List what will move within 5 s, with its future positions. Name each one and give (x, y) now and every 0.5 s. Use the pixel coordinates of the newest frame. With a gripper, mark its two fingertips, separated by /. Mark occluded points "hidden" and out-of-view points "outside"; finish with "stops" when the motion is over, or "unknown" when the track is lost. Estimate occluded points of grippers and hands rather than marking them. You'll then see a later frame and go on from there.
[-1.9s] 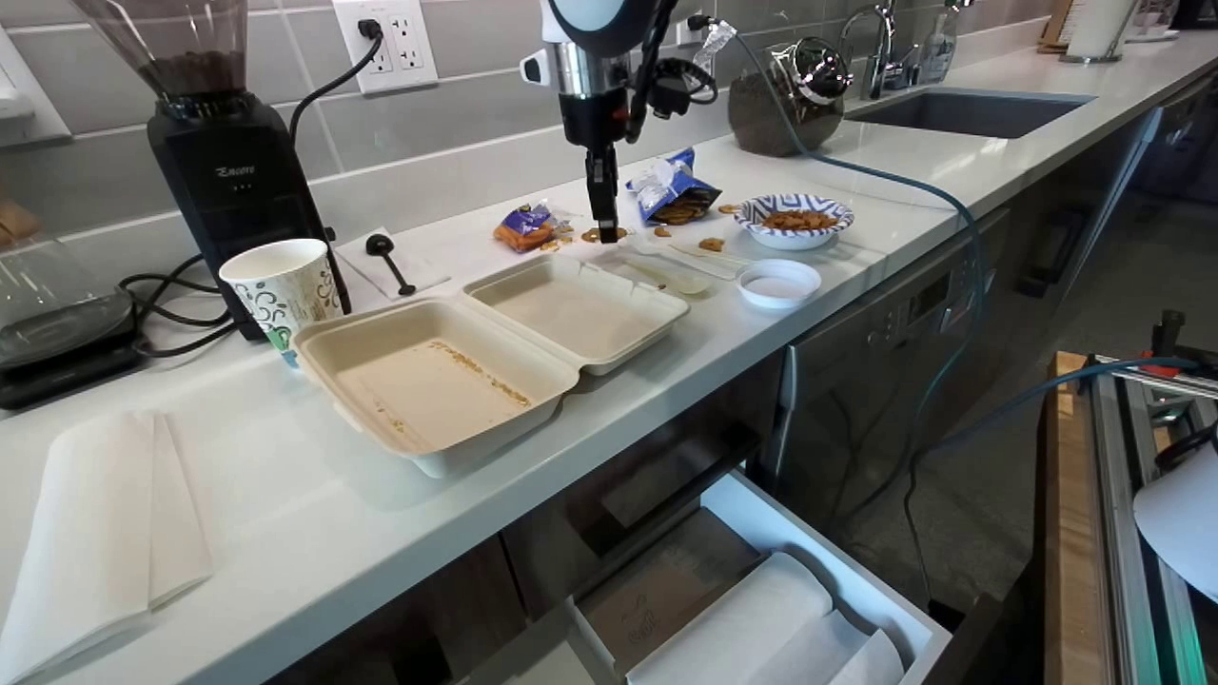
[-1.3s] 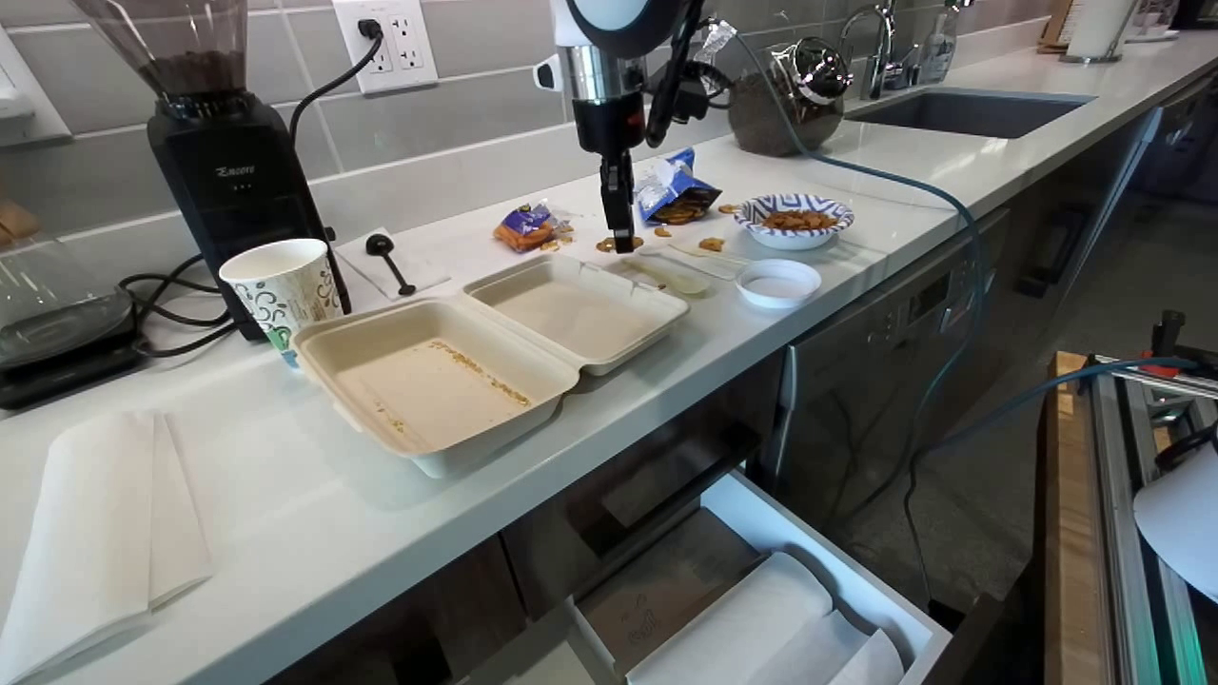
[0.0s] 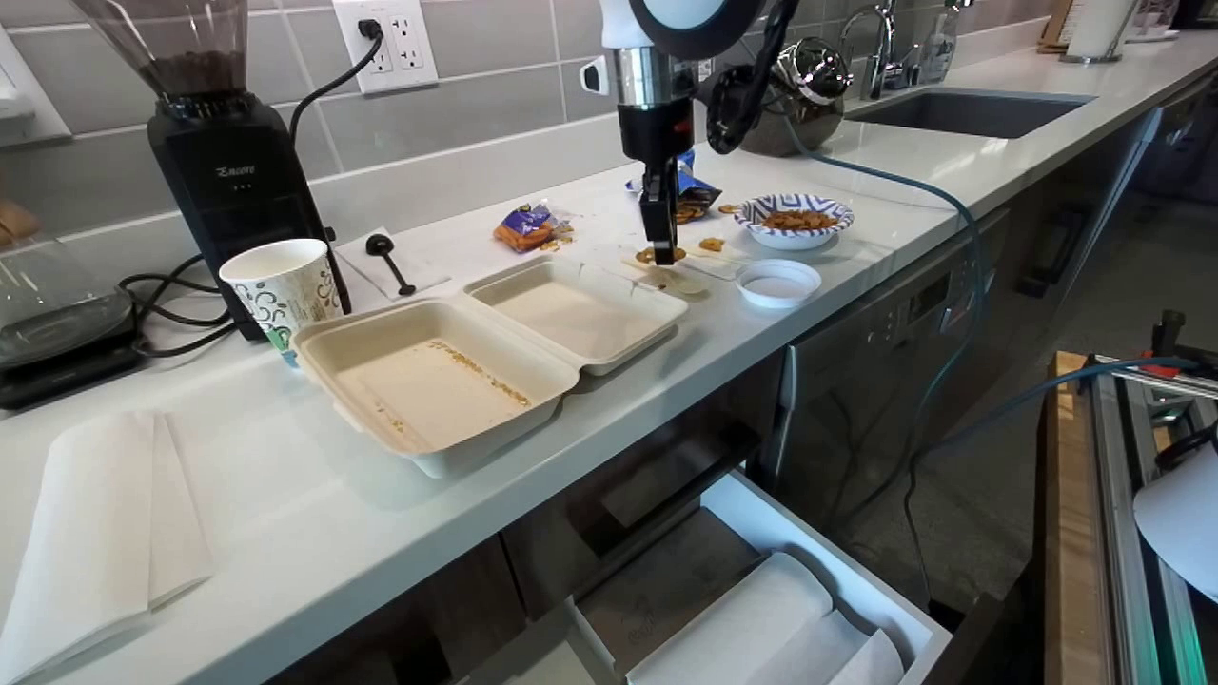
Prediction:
orange-brown chip: (660, 255) (671, 258) (680, 263) (685, 268) (689, 272) stops
gripper: (668, 245)/(666, 262) (680, 248)/(677, 265) (687, 252)/(684, 270) (692, 258)/(690, 276) (696, 260)/(694, 279) (695, 260)/(693, 279) (695, 260)/(692, 278) (695, 260)/(692, 278) (695, 257)/(692, 280) (694, 240)/(688, 278) (684, 221)/(663, 258)

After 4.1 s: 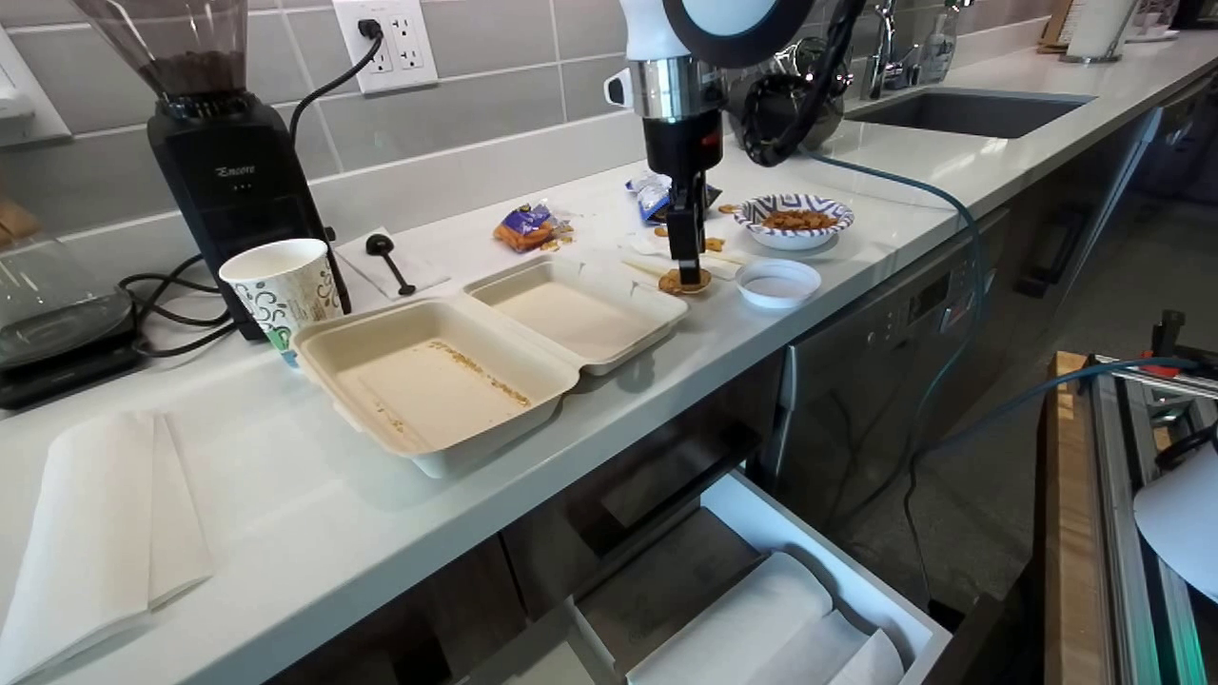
gripper: (695, 253)/(691, 281) (691, 236)/(683, 273) (683, 217)/(654, 253) (679, 214)/(646, 248) (680, 224)/(638, 255) (675, 231)/(629, 260) (670, 245)/(636, 266) (662, 255)/(633, 273) (662, 258)/(640, 272) stops

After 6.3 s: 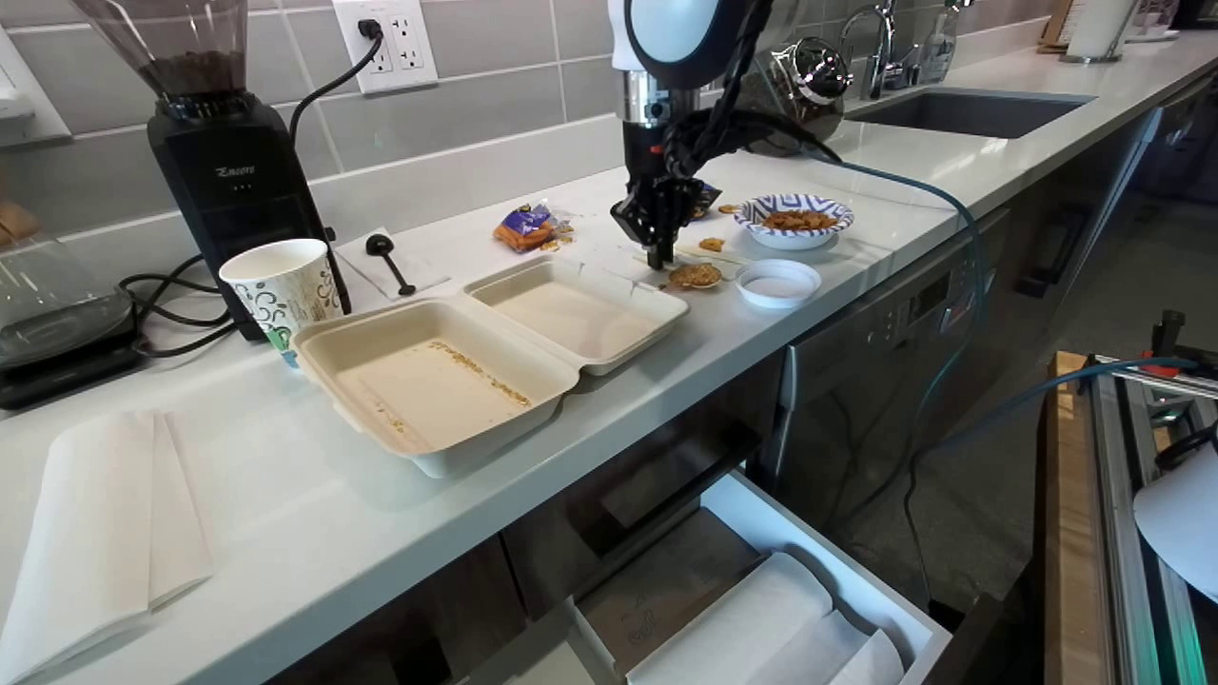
orange-brown chip: (695, 276) (696, 274) (694, 273) (686, 269) (678, 258) (658, 249) (630, 251) (603, 260) (569, 274) (526, 299) (472, 308)
cream plastic spoon: (678, 270) (678, 270) (675, 269) (667, 263) (657, 254) (635, 245) (607, 247) (579, 256) (542, 270) (500, 293) (445, 301)
gripper: (664, 262)/(657, 266) (665, 261)/(658, 265) (663, 262)/(656, 266) (653, 257)/(646, 261) (645, 249)/(638, 253) (623, 240)/(616, 244) (594, 240)/(586, 244) (566, 250)/(557, 254) (530, 261)/(520, 266) (488, 284)/(477, 289) (433, 288)/(421, 292)

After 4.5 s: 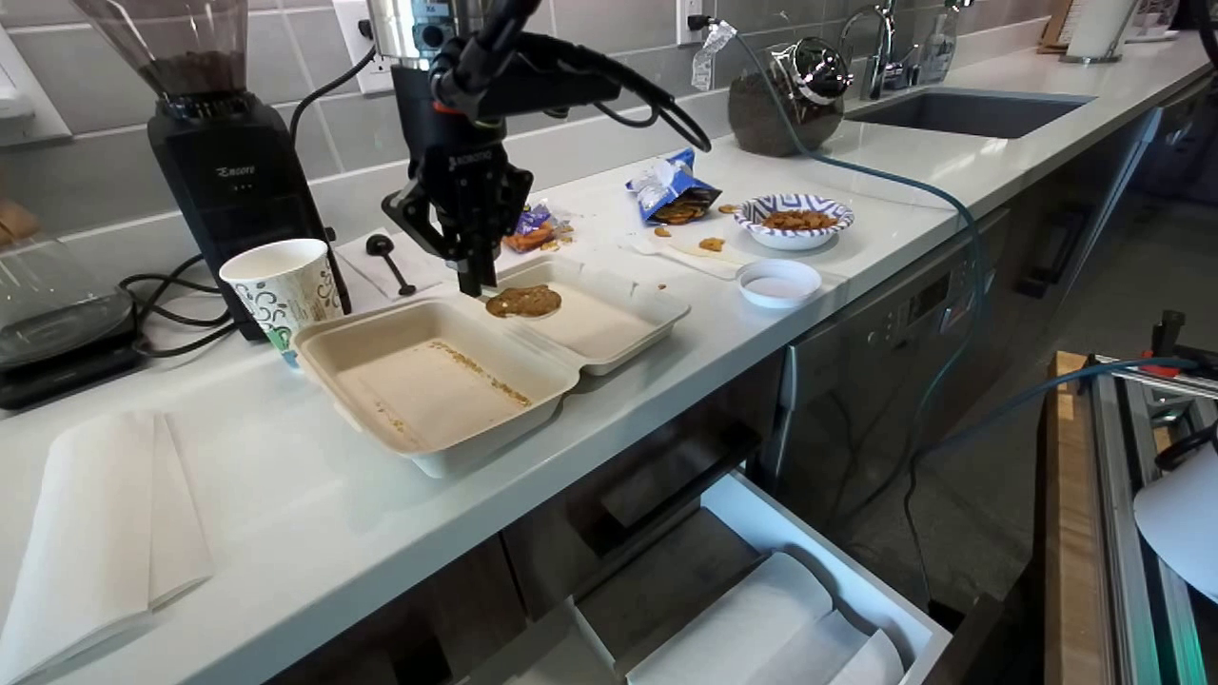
orange-brown chip: (523, 301) (468, 308) (421, 311) (419, 317) (399, 309) (397, 286) (398, 260) (434, 293) (484, 347) (504, 369) (504, 369)
cream plastic spoon: (497, 295) (442, 300) (393, 296) (386, 300) (359, 287) (353, 261) (349, 232) (358, 223) (371, 221) (377, 216) (457, 217)
gripper: (485, 286)/(474, 291) (428, 287)/(416, 291) (376, 282)/(363, 286) (372, 288)/(362, 291) (342, 279)/(331, 281) (322, 252)/(311, 252) (325, 225)/(317, 221) (342, 216)/(335, 209) (351, 213)/(345, 205) (357, 207)/(348, 202) (428, 203)/(419, 203)

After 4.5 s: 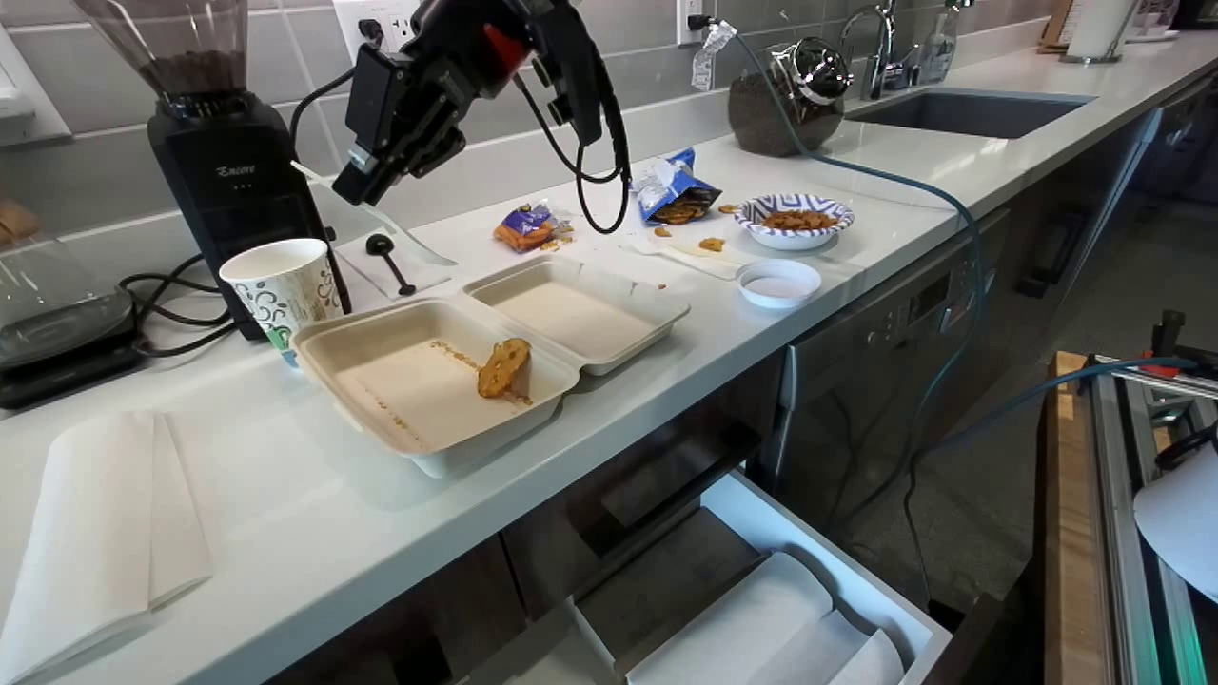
cream plastic spoon: (377, 215) (462, 217) (581, 204) (633, 189) (638, 199) (631, 219) (630, 240) (632, 252) (630, 258) stops
gripper: (359, 206)/(350, 202) (436, 203)/(427, 203) (569, 195)/(562, 197) (619, 182)/(613, 186) (625, 185)/(618, 189) (614, 217)/(608, 220) (614, 233)/(608, 236) (617, 244)/(611, 248) (612, 251)/(606, 254) (616, 251)/(600, 259) (620, 231)/(581, 253)

